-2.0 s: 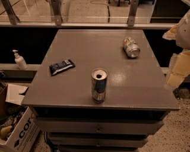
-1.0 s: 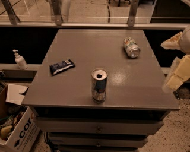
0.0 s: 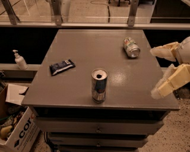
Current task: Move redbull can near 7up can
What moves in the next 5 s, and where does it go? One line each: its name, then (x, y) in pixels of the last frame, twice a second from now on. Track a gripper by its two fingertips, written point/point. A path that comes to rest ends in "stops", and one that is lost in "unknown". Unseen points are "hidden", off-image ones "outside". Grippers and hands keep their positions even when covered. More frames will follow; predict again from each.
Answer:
blue and silver Red Bull can: (99, 86) (99, 86) (99, 86) (99, 86) (99, 86) (99, 86) (99, 86) (99, 86) (99, 86) (103, 84) (113, 80)
silver and green 7up can: (132, 47) (132, 47) (132, 47) (132, 47) (132, 47) (132, 47) (133, 47) (137, 47) (140, 47) (145, 46) (149, 46)
robot gripper: (151, 51)/(153, 96) (151, 51)/(154, 96) (144, 54)/(142, 98) (133, 58)/(125, 101) (123, 63)/(113, 104) (115, 66)/(103, 106) (107, 67)/(96, 108) (100, 71)/(91, 101) (96, 76)/(90, 93) (101, 75)/(95, 89) (111, 71)/(105, 83)

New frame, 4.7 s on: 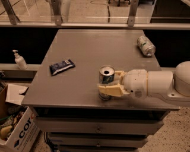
blue and silver Red Bull can: (106, 83) (117, 78) (127, 72) (136, 67) (135, 67) (131, 70) (125, 75) (119, 79) (115, 81) stops
silver and green 7up can: (146, 46) (151, 46) hidden hidden hidden hidden hidden hidden hidden hidden hidden
robot gripper: (104, 74)/(98, 87) (114, 70)/(109, 82) (124, 65)/(118, 75) (132, 60)/(126, 68) (132, 60)/(126, 69) (128, 62)/(122, 72) (122, 67)/(117, 77) (116, 71)/(111, 83) (113, 73)/(107, 85) (113, 74)/(106, 86) (114, 71)/(103, 93)

